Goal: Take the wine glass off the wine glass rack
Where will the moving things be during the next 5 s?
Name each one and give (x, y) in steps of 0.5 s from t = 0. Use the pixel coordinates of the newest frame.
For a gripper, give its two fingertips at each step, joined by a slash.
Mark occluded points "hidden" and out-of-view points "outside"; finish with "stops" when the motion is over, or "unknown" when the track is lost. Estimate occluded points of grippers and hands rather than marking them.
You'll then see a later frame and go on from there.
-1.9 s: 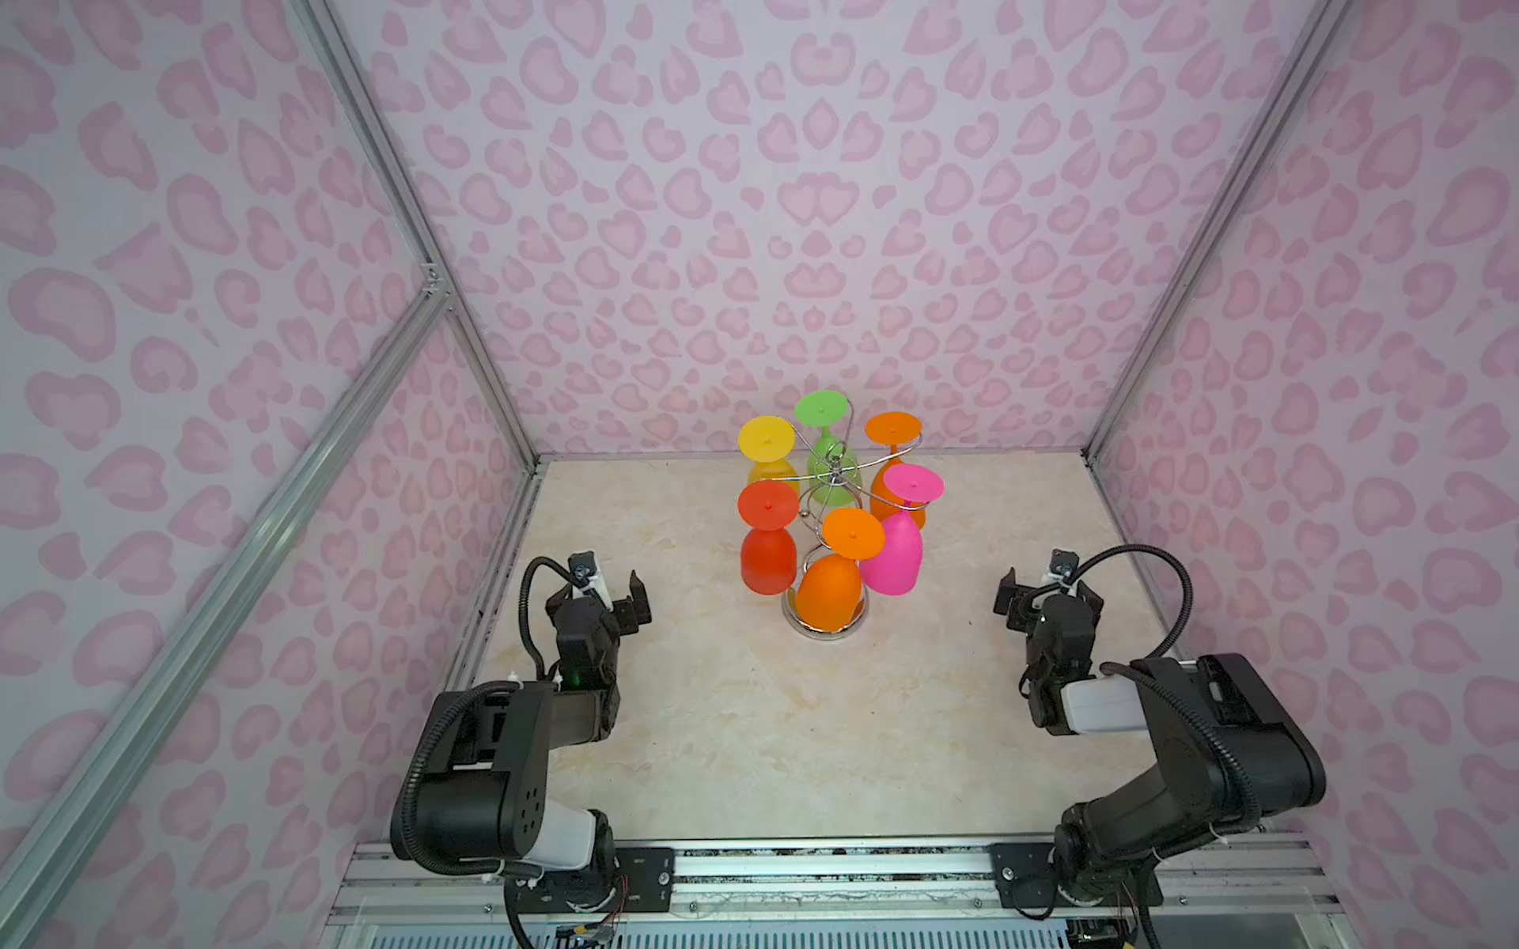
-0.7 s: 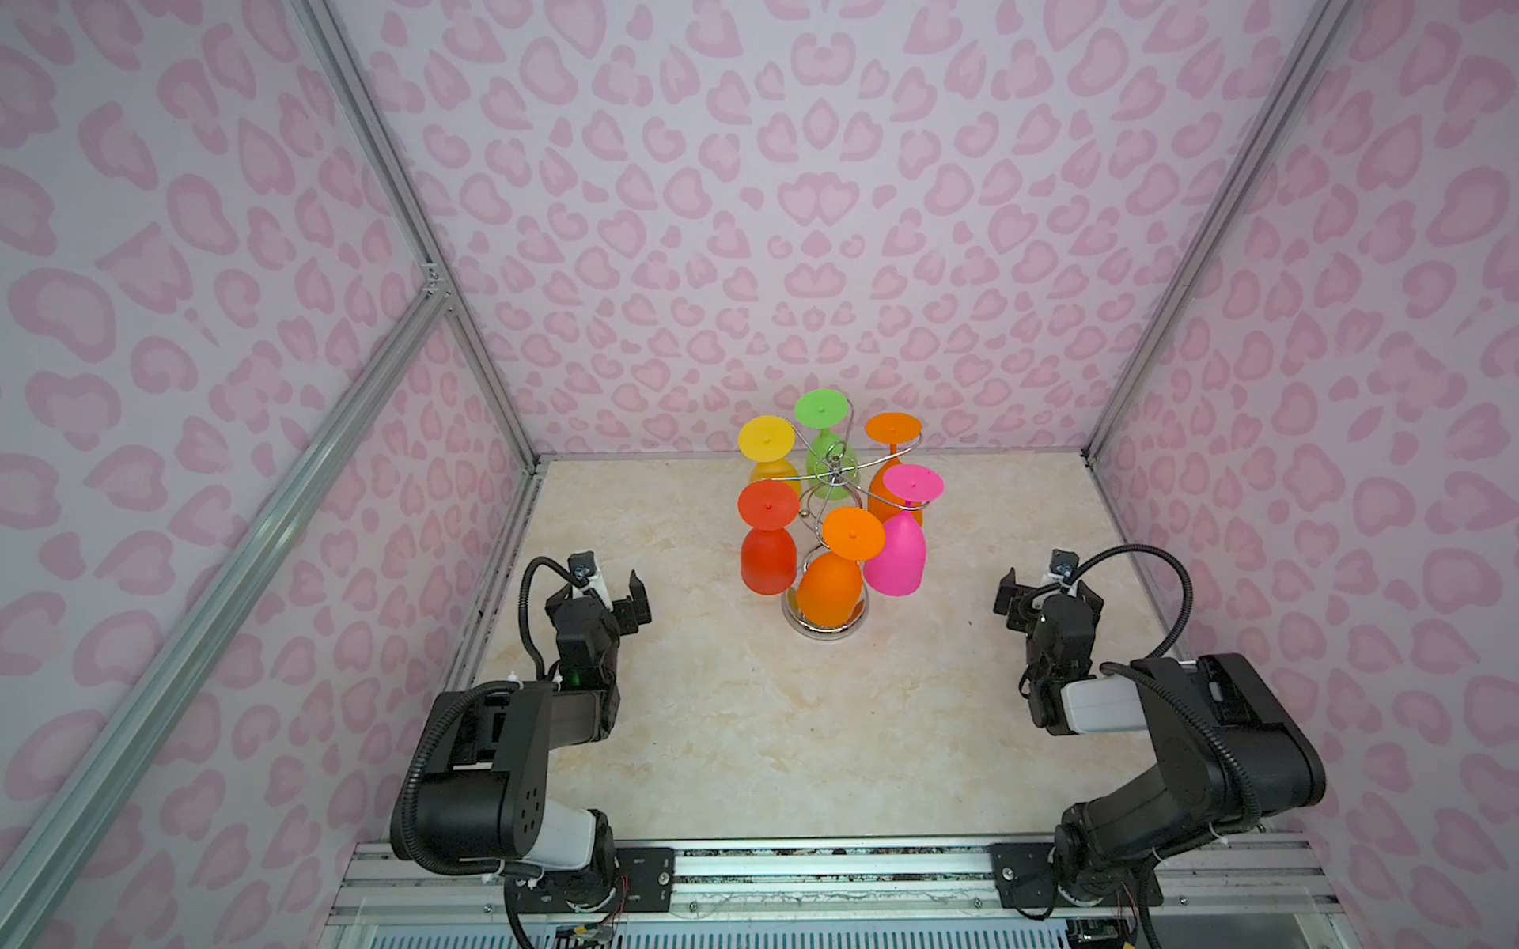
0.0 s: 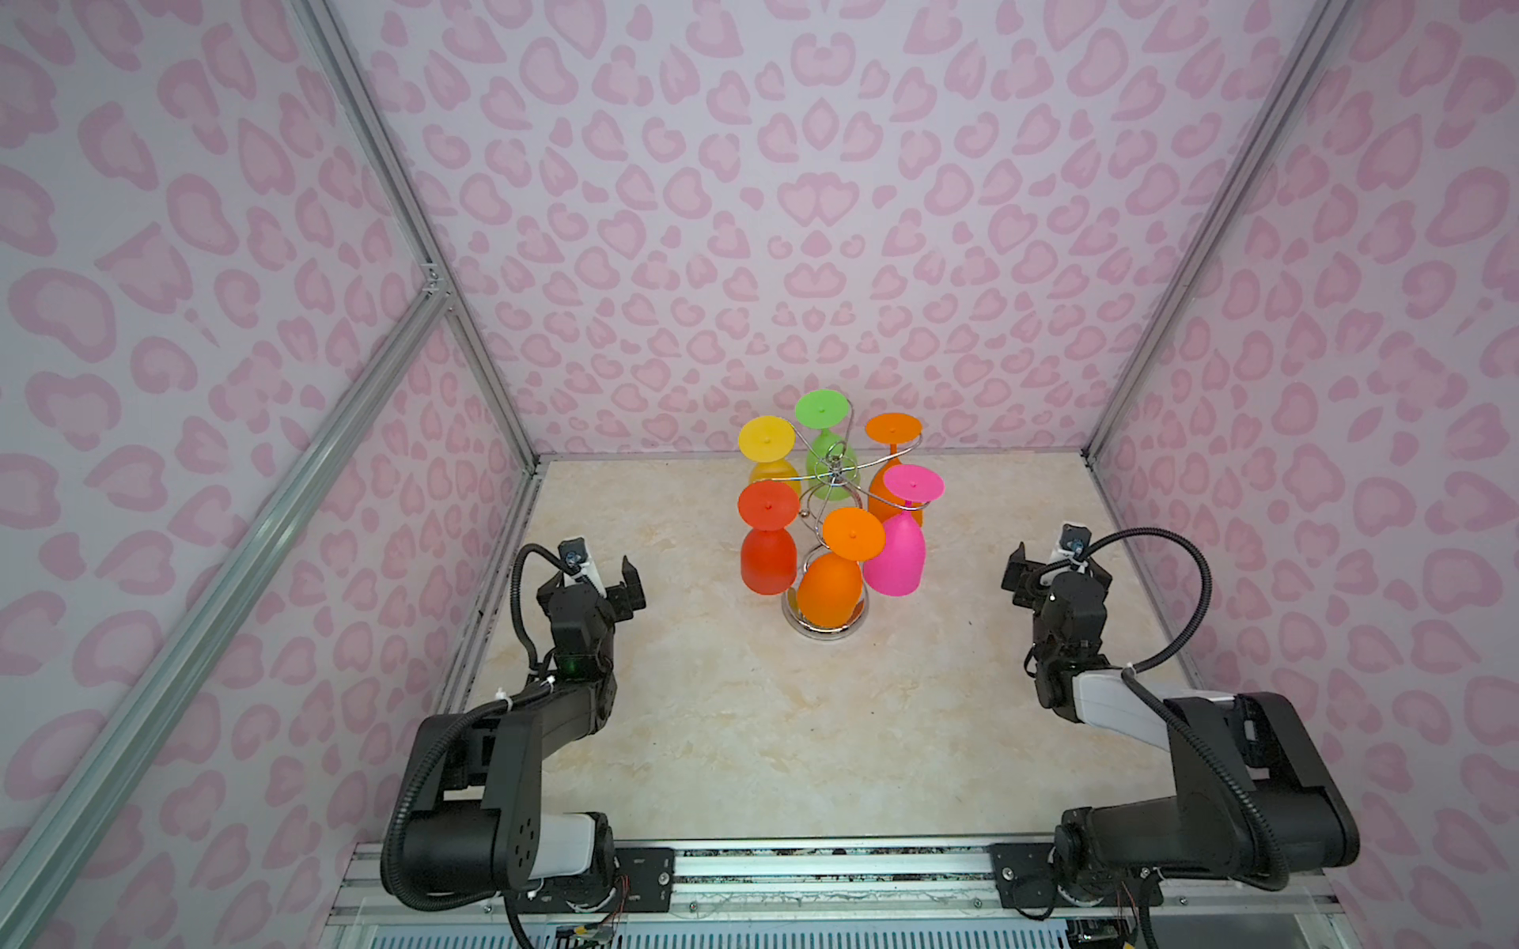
orange wine glass: (895, 477) (895, 477) (895, 477) (895, 477) (895, 477) (898, 477) (904, 474) (909, 470) (913, 464) (912, 458) (909, 446)
robot's left gripper: (565, 573)/(625, 561) (545, 525)/(608, 504) (598, 500)/(649, 489) (620, 503)/(668, 495) (622, 505)/(670, 496) stops
robot's right gripper: (1022, 546)/(1082, 558) (1037, 439)/(1094, 458) (948, 384)/(976, 398) (904, 407)/(929, 420) (891, 408)/(913, 419) (890, 410)/(912, 420) (893, 410)/(913, 418) (892, 414)/(906, 420) (896, 420)/(902, 422) (901, 417)/(902, 417) (911, 413)/(911, 413)

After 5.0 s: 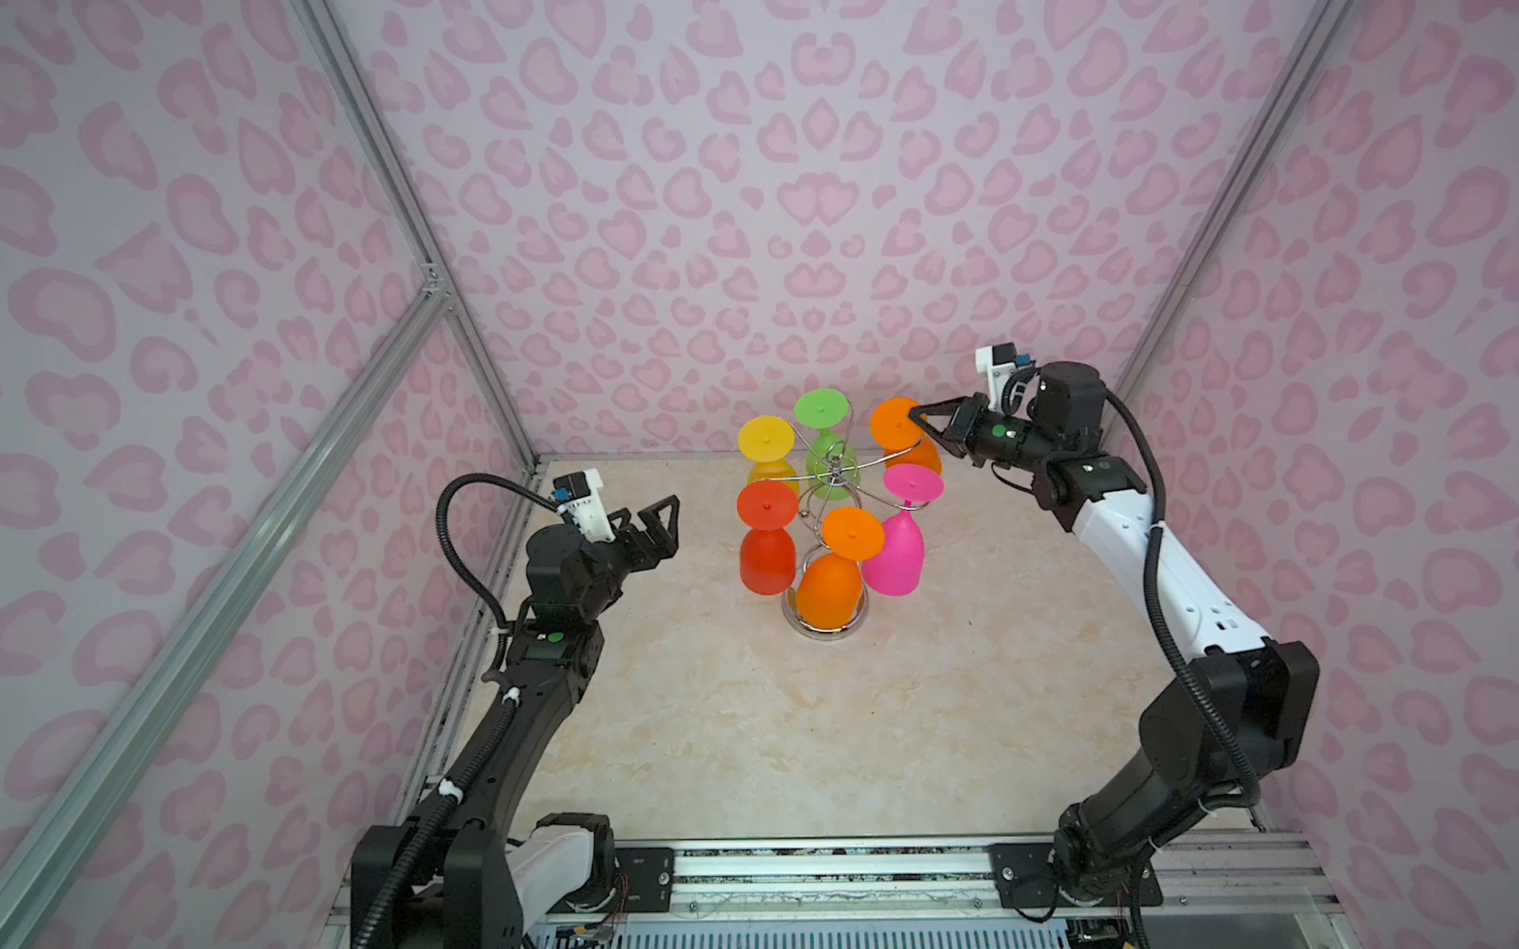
orange wine glass: (909, 446) (911, 446) (910, 451) (896, 462) (889, 450) (914, 416) (946, 351) (909, 329) (855, 358) (835, 377) (829, 380)
robot's left gripper: (630, 511)/(676, 501) (633, 512)/(679, 502) (633, 513)/(679, 502) (633, 513)/(679, 502) (634, 513)/(679, 503) (633, 515)/(679, 504) (621, 469)/(669, 472) (696, 405)/(718, 428) (762, 386)/(766, 411) (789, 377)/(786, 401) (791, 392)/(790, 398)
robot's right gripper: (911, 413)/(911, 413) (919, 413)/(919, 414) (917, 425)/(917, 425) (906, 431)/(906, 431) (891, 414)/(891, 414) (927, 379)/(927, 379) (1008, 322)/(1008, 322) (982, 316)/(981, 317) (943, 341)/(942, 341) (916, 354)/(915, 354) (922, 345)/(922, 345)

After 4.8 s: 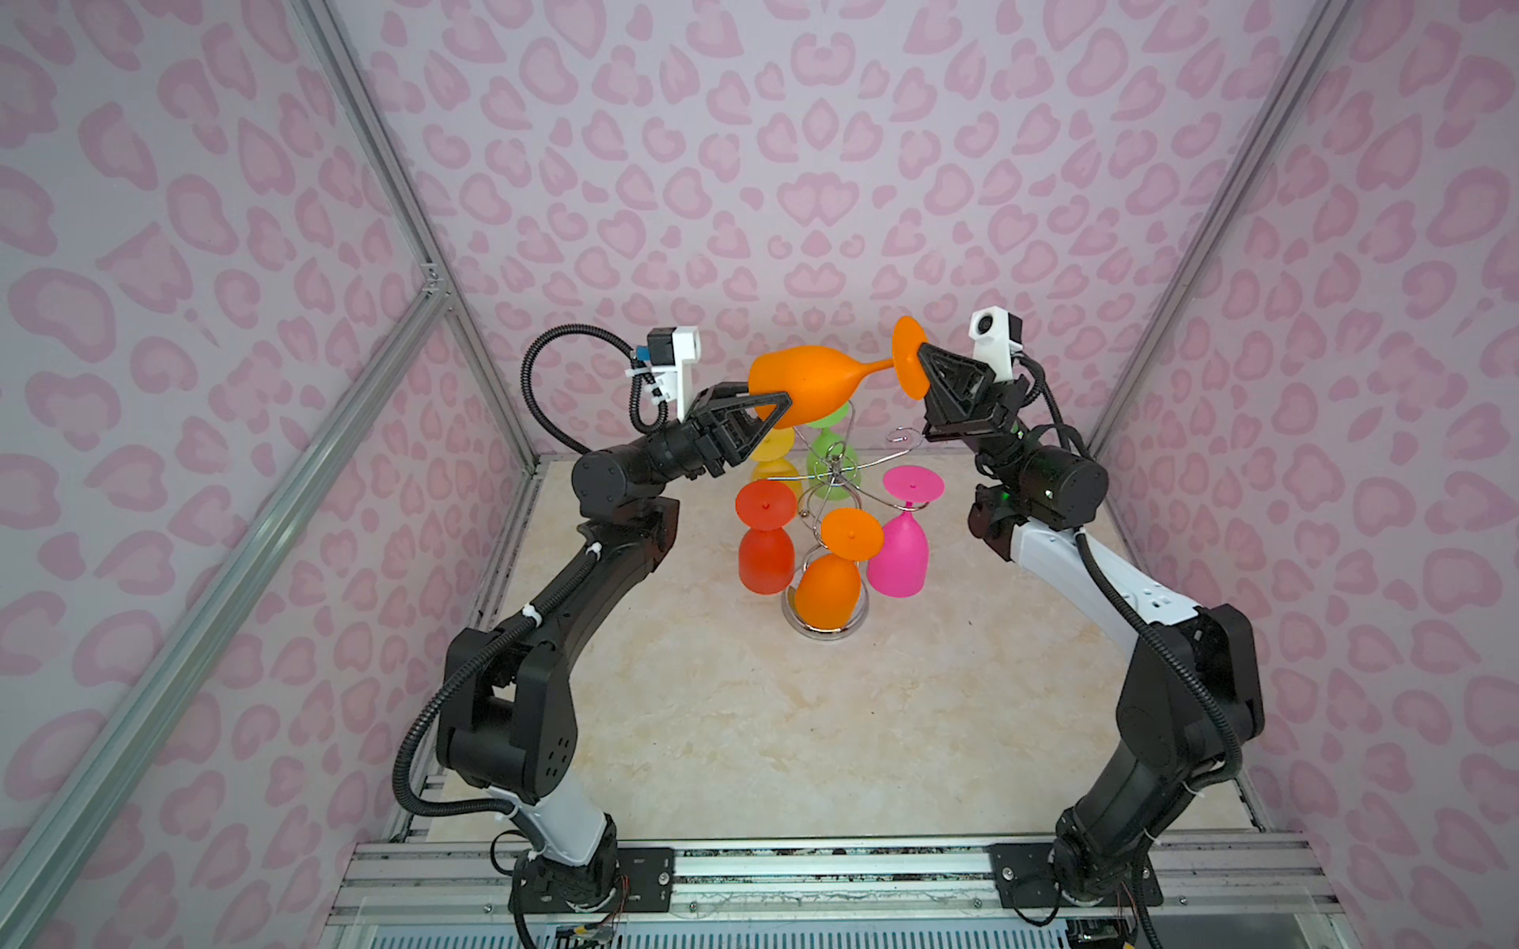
orange wine glass: (831, 380) (826, 380) (838, 417) (870, 498) (900, 579) (896, 635) (883, 667) (872, 680) stops
robot's left gripper: (791, 388)/(789, 399) (792, 401)/(791, 402) (807, 431)/(807, 433) (855, 495)/(856, 497) (882, 600)/(882, 603) (889, 660)/(889, 663) (885, 691)/(886, 694) (882, 708)/(883, 711) (875, 713)/(876, 716) (875, 696)/(878, 715) (877, 642)/(883, 665)
robot's right gripper: (921, 349)/(920, 349) (923, 342)/(916, 344) (986, 329)/(960, 338) (995, 359)/(983, 369) (1023, 393)/(1022, 404) (1022, 425)/(1027, 438) (1015, 438)/(1020, 451) stops

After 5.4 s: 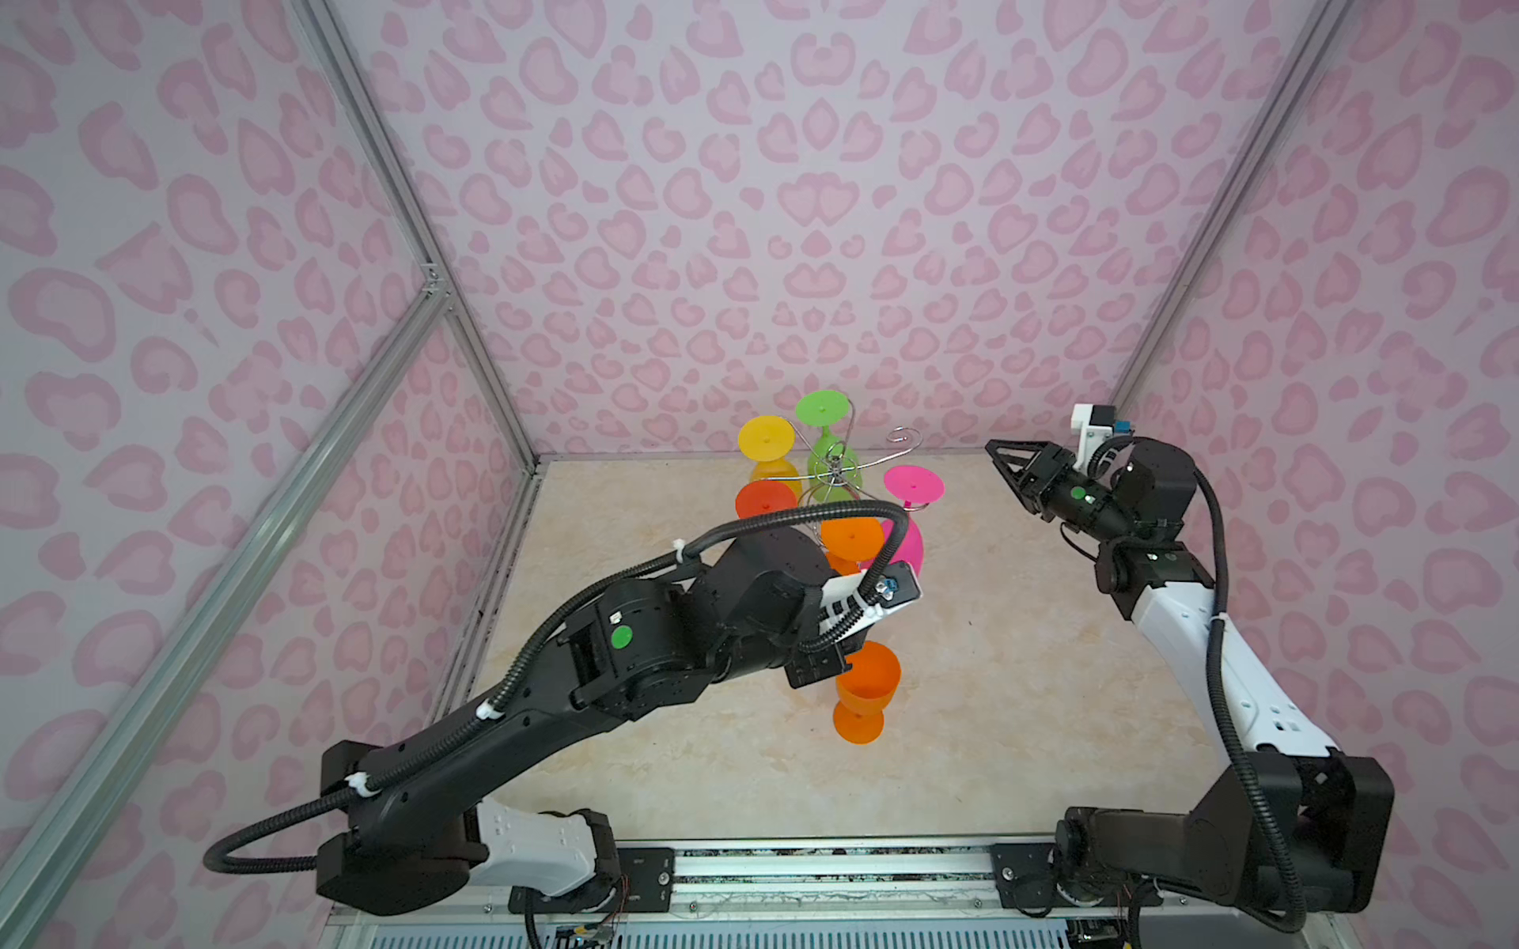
pink wine glass: (900, 536) (900, 536) (900, 536) (897, 527) (899, 517) (908, 510) (907, 509) (901, 512) (894, 514) (903, 497) (940, 463)
robot's left gripper: (858, 592)/(868, 620) (666, 454)/(736, 483) (634, 454)/(699, 463) (643, 455)/(705, 463) (646, 461)/(708, 469) (648, 463)/(709, 472) (649, 463)/(710, 472) (656, 463)/(716, 472) (664, 465)/(722, 474) stops
robot's right gripper: (988, 444)/(993, 457) (945, 456)/(950, 467) (924, 470)/(929, 480) (925, 476)/(927, 480) (927, 472)/(927, 473) (939, 469)/(939, 470) (943, 477)/(943, 477) (936, 485)/(936, 485) (915, 479)/(915, 480) (921, 461)/(921, 461) (983, 449)/(983, 449)

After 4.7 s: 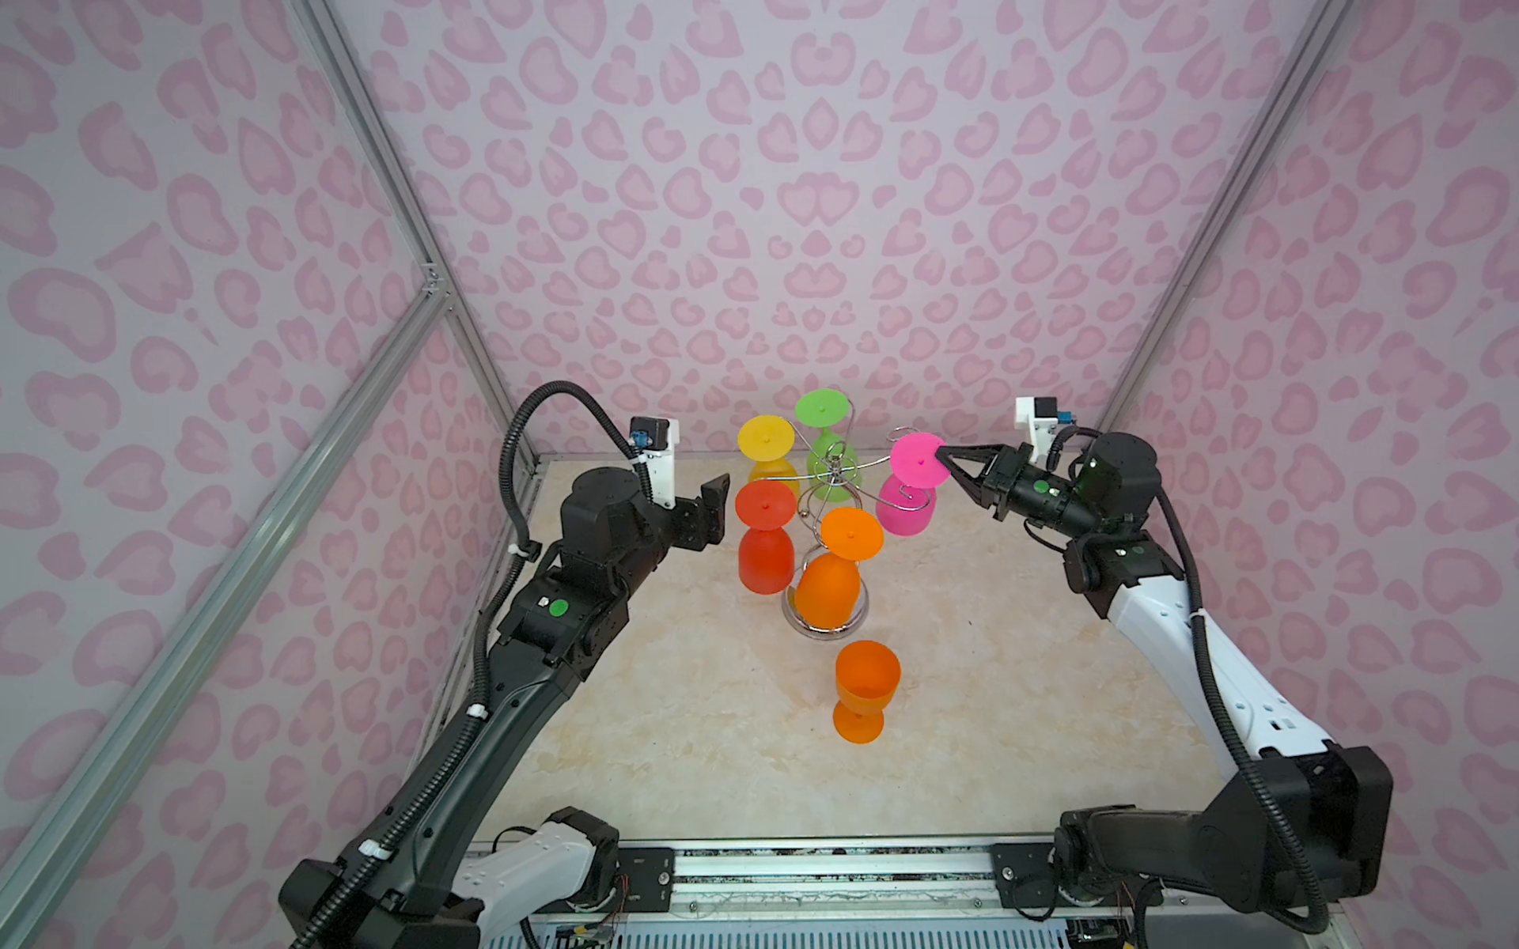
pink wine glass: (909, 489) (960, 445) (985, 407) (910, 396) (870, 404) (845, 399) (845, 400) (845, 405) (853, 421) (851, 465) (804, 566)
robot's left gripper: (668, 468)/(726, 477) (690, 462)/(745, 474) (781, 429)/(803, 448) (813, 410)/(808, 422) (815, 407)/(802, 418) (813, 413)/(804, 421) (809, 416)/(805, 420) (806, 421)/(805, 422) (813, 436)/(813, 437) (819, 484)/(819, 486) (784, 599)/(785, 602)
robot's right gripper: (937, 452)/(937, 453) (1018, 439)/(1018, 439) (1042, 392)/(1042, 392) (984, 386)/(984, 386) (935, 390)/(934, 390) (917, 379)/(917, 379) (939, 364)/(938, 364) (944, 363)/(936, 366) (1000, 359)/(973, 366) (1012, 395)/(1014, 406) (1017, 430)/(1024, 444)

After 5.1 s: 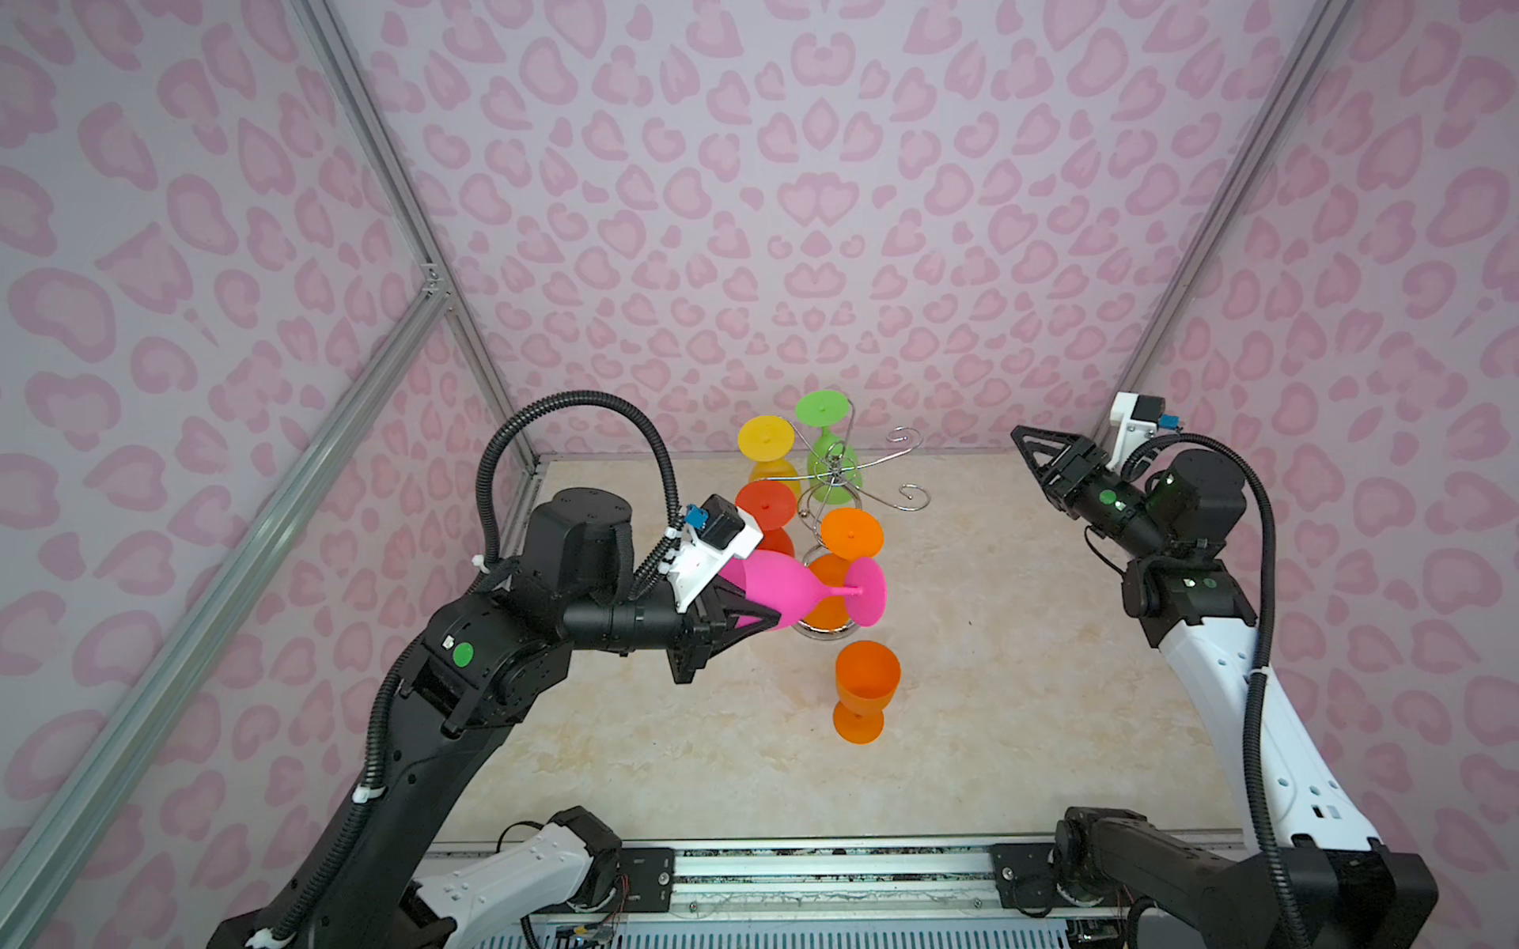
pink wine glass: (793, 588) (771, 648) (768, 665) (768, 680) (767, 689) stops
robot's left gripper: (777, 614)/(778, 616) (758, 669)/(759, 671) (762, 682)/(764, 684) (778, 702)/(779, 704) (776, 712)/(777, 714) (773, 714)/(775, 716) (773, 709)/(778, 716) (775, 683)/(793, 706) (743, 600)/(768, 623) (712, 510)/(750, 523) (730, 499)/(767, 512)
robot's right gripper: (1015, 430)/(1023, 444) (1009, 439)/(1018, 453) (1005, 445)/(1014, 460) (1003, 449)/(1012, 463) (1001, 451)/(1011, 466) (1000, 453)/(1009, 468) (1001, 456)/(1010, 472) (1001, 457)/(1010, 471) (973, 470)/(984, 482) (909, 523)/(921, 529) (875, 521)/(886, 528)

